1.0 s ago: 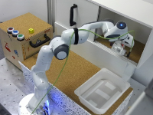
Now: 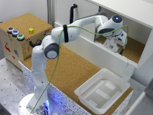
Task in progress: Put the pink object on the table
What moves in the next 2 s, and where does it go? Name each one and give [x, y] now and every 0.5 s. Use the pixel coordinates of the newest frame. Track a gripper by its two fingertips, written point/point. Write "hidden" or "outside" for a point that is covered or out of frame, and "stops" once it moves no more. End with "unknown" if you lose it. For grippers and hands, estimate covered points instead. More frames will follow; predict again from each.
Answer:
gripper: [116, 43]/[113, 42] [103, 45]/[100, 44] [91, 51]/[88, 50] [85, 56]/[82, 55] [83, 61]/[81, 60]

